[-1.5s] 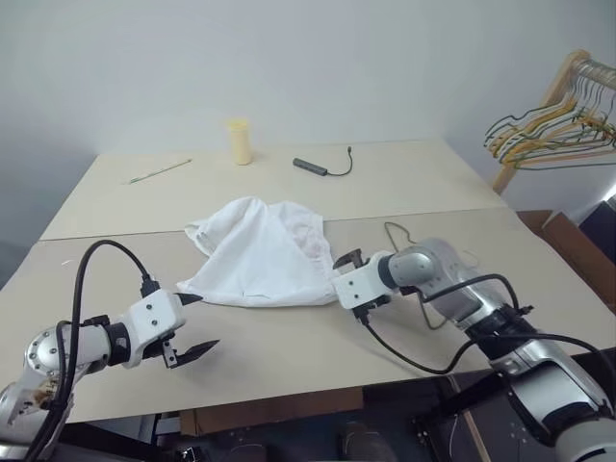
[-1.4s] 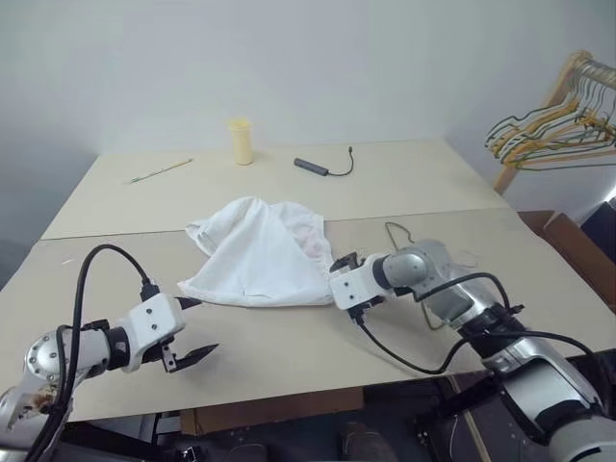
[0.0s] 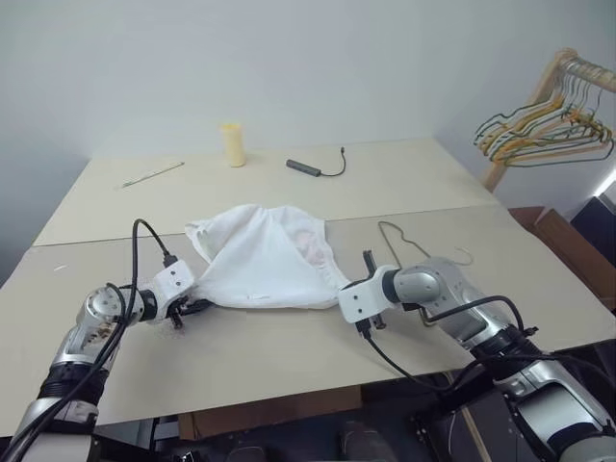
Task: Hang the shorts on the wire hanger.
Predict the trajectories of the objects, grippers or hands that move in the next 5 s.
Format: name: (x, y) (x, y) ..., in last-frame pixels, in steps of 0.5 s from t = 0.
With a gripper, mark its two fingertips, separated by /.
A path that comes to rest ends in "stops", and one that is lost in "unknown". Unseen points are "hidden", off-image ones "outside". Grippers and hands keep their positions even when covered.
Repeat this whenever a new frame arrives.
white shorts: (265, 260) (262, 263) (258, 300) (261, 320) (262, 325) (254, 335) (247, 337) stops
green wire hanger: (419, 269) (403, 266) (407, 269) (417, 272) (419, 271) (403, 267) (395, 263) (386, 258) (368, 226) (321, 160) (306, 162)
left gripper: (203, 288)/(214, 303) (196, 310)/(198, 314) (169, 390)/(172, 395) (181, 431)/(184, 437) (149, 364)/(144, 428) (233, 286)/(244, 338) (247, 285)/(255, 337) (258, 273)/(268, 322) (278, 213)/(301, 239) (308, 170)/(312, 172) (294, 159)/(297, 162)
right gripper: (340, 290)/(342, 295) (338, 287)/(340, 292) (346, 327)/(347, 331) (351, 340)/(353, 344) (365, 304)/(379, 353) (392, 250)/(375, 272) (386, 267)/(377, 281) (382, 275)/(380, 280) (369, 254)/(367, 259) (336, 211)/(333, 215) (324, 216)/(322, 220)

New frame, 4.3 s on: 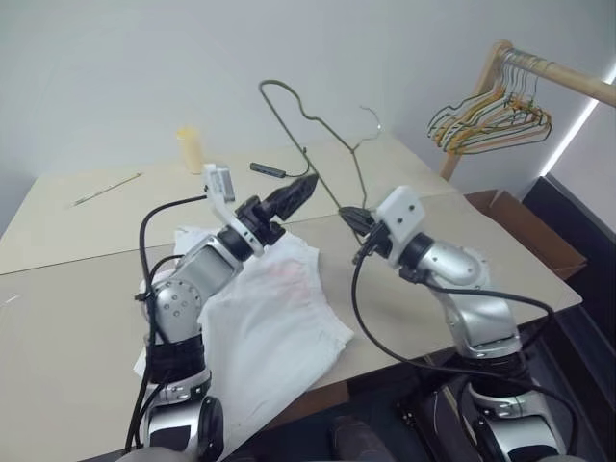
green wire hanger: (327, 159) (311, 161) (304, 166) (275, 146) (257, 136) (271, 137) (275, 139) (304, 124) (367, 218) (395, 277) (388, 287)
left gripper: (314, 174)/(319, 177) (299, 163)/(303, 166) (294, 164)/(296, 167) (258, 145)/(262, 148) (229, 132)/(233, 135) (241, 135)/(244, 139) (243, 137)/(247, 141) (272, 188)/(278, 202) (263, 254)/(274, 287) (255, 283)/(261, 326) (249, 296)/(254, 341)
right gripper: (341, 209)/(338, 213) (328, 214)/(326, 218) (324, 216)/(322, 220) (362, 228)/(349, 253) (351, 246)/(352, 267) (327, 244)/(329, 265) (323, 252)/(323, 260) (332, 239)/(331, 243) (390, 300)/(389, 304) (422, 341)/(421, 344) (415, 343)/(415, 347)

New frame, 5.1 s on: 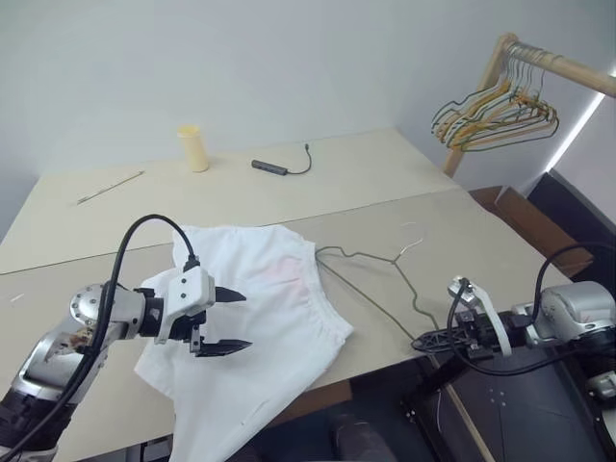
white shorts: (243, 338) (243, 338) (245, 337) (243, 338) (241, 337) (234, 342) (235, 342) (265, 310) (252, 304) (243, 312) (234, 320)
green wire hanger: (386, 287) (384, 288) (387, 286) (377, 294) (371, 276) (352, 277) (338, 269) (348, 236) (313, 217) (294, 231) (275, 244)
left gripper: (247, 298)/(253, 344) (246, 302)/(252, 346) (246, 303)/(252, 347) (244, 305)/(250, 349) (245, 307)/(251, 350) (248, 303)/(256, 346) (248, 301)/(257, 344) (246, 302)/(256, 345) (234, 155)/(255, 203) (239, 187)/(247, 226) (244, 218)/(239, 248)
right gripper: (412, 343)/(412, 346) (413, 345)/(413, 348) (415, 343)/(415, 347) (414, 354)/(414, 358) (407, 332)/(408, 336) (396, 329)/(397, 333) (380, 320)/(381, 324) (374, 290)/(375, 294) (354, 271)/(355, 275) (346, 273)/(346, 277) (337, 274)/(336, 278)

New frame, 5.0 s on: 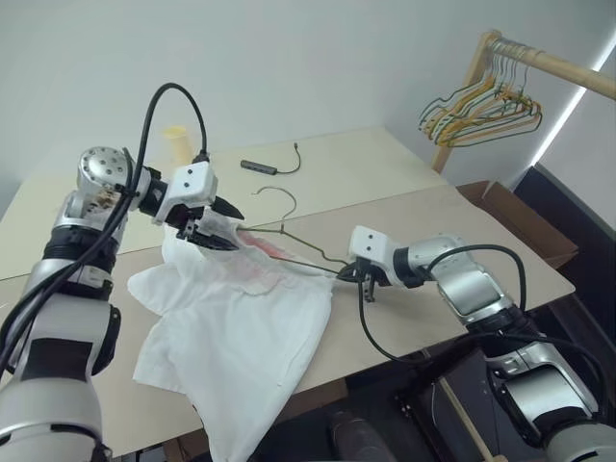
white shorts: (234, 320) (234, 320) (219, 322) (213, 323) (221, 320) (232, 315) (242, 312) (248, 302) (266, 281) (268, 284) (268, 286)
green wire hanger: (275, 244) (273, 244) (256, 222) (249, 219) (246, 221) (243, 223) (240, 228) (247, 228) (257, 210) (266, 214) (267, 219)
left gripper: (244, 218)/(239, 248) (237, 230)/(242, 241) (217, 209)/(224, 222) (210, 207)/(218, 220) (205, 210)/(213, 223) (201, 213)/(209, 226) (195, 217)/(204, 230) (203, 214)/(211, 226) (214, 200)/(222, 213) (222, 204)/(231, 217) (223, 210)/(233, 223)
right gripper: (337, 274)/(336, 278) (337, 273)/(336, 277) (367, 239)/(350, 266) (317, 277)/(299, 289) (321, 276)/(308, 286) (333, 267)/(326, 273) (344, 259)/(342, 263) (347, 230)/(346, 234) (329, 199)/(328, 204) (326, 201)/(318, 230) (332, 215)/(323, 239)

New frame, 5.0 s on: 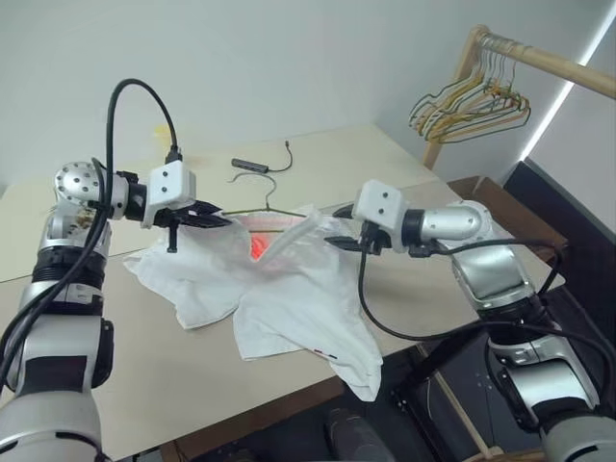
white shorts: (268, 286) (271, 294) (272, 295) (284, 287) (354, 260) (462, 229) (510, 207) (525, 208) (524, 210) (520, 212) (520, 217)
green wire hanger: (267, 219) (276, 225) (280, 226) (307, 210) (416, 194) (534, 168) (601, 140) hidden hidden (609, 162) (608, 162)
left gripper: (223, 210)/(233, 223) (235, 214)/(244, 226) (239, 209)/(247, 226) (222, 159)/(237, 203) (229, 132)/(250, 170) (235, 125)/(260, 159) (241, 135)/(267, 169) (244, 146)/(269, 180) (248, 151)/(270, 189) (253, 153)/(273, 193) (241, 181)/(260, 220)
right gripper: (332, 215)/(323, 239) (329, 222)/(323, 241) (332, 229)/(325, 239) (351, 231)/(347, 237) (423, 230)/(421, 235) (497, 191)/(494, 196) (569, 149)/(566, 155) (610, 163)/(606, 170) (604, 158)/(590, 169) (613, 128)/(568, 144) (475, 140)/(419, 176)

